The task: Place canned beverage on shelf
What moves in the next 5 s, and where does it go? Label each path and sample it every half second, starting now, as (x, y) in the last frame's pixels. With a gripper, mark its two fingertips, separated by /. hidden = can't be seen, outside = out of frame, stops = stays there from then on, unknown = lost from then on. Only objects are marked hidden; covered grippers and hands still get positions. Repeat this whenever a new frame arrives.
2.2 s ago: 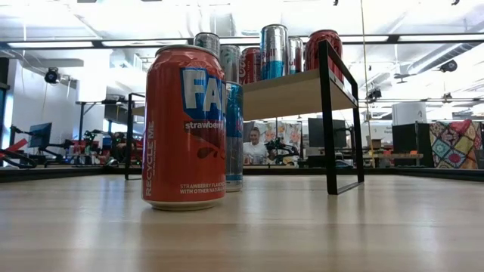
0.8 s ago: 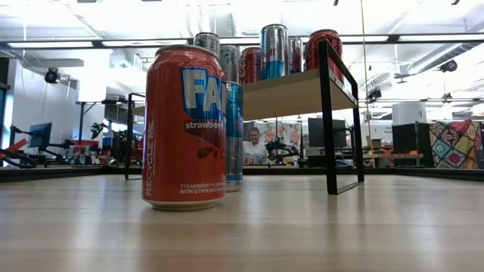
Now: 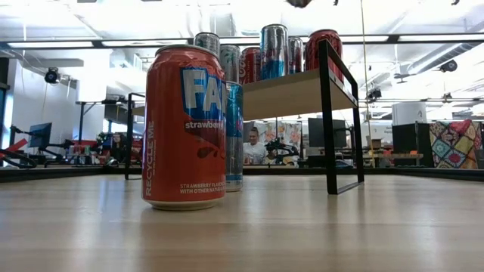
red Coca-Cola can with black lettering: (299, 1) (298, 1) (295, 1) (291, 2) (287, 2) (284, 2) stops

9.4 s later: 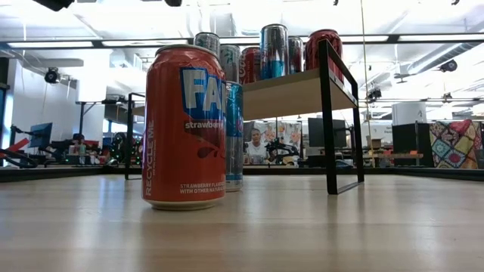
red Coca-Cola can with black lettering: hidden hidden (285, 12) (286, 23) (284, 33) (285, 36) stops
robot's right gripper: outside outside outside/(286, 4) outside/(285, 13) (267, 8)/(282, 27) (269, 19)/(286, 35) (270, 21)/(287, 37) (270, 25)/(288, 40) (270, 26)/(289, 43) (267, 17)/(286, 34) outside/(287, 16)

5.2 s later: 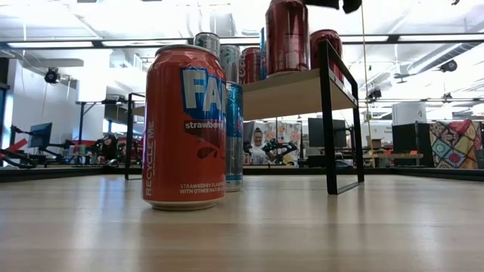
robot's left gripper: outside outside outside outside outside outside (279, 2)/(279, 2) (275, 11)/(275, 11) outside (250, 15)/(250, 15) (255, 30)/(255, 30)
robot's right gripper: outside/(285, 0) outside outside outside outside outside outside outside outside outside outside

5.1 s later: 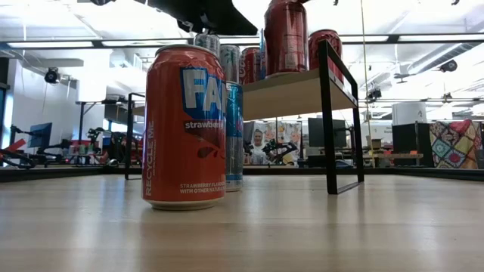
red Coca-Cola can with black lettering: (286, 38) (284, 39) (284, 39) (288, 38) (294, 38) (294, 38) (294, 38) (299, 38) (303, 38) stops
robot's left gripper: (255, 31)/(255, 31) (261, 26)/(261, 26) (260, 29)/(260, 29) (261, 49)/(261, 49) (271, 38)/(271, 38) (273, 33)/(273, 33) (268, 11)/(268, 11) outside outside (267, 16)/(267, 16) (285, 29)/(285, 29)
robot's right gripper: (297, 1)/(297, 1) (296, 3)/(296, 3) (309, 8)/(309, 8) (307, 10)/(307, 10) (311, 12)/(311, 12) outside outside (295, 8)/(295, 8) (299, 9)/(299, 9) (302, 1)/(302, 1) outside

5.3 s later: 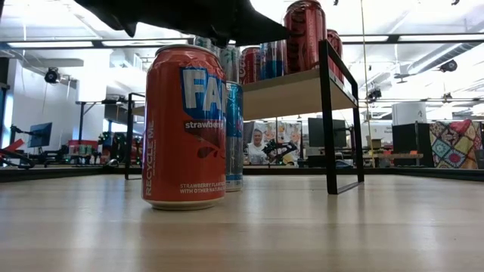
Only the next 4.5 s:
robot's left gripper: (288, 34)/(288, 34) (291, 31)/(291, 31) (292, 28)/(292, 28) (291, 26)/(291, 26) (290, 27)/(290, 27) (282, 1)/(282, 1) (281, 4)/(281, 4) (283, 9)/(283, 9) stops
robot's right gripper: outside outside (343, 1)/(343, 1) (346, 13)/(346, 13) (346, 15)/(347, 15) (351, 29)/(351, 29) (360, 46)/(360, 46) (348, 60)/(348, 60) (330, 53)/(330, 53) (329, 55)/(329, 55)

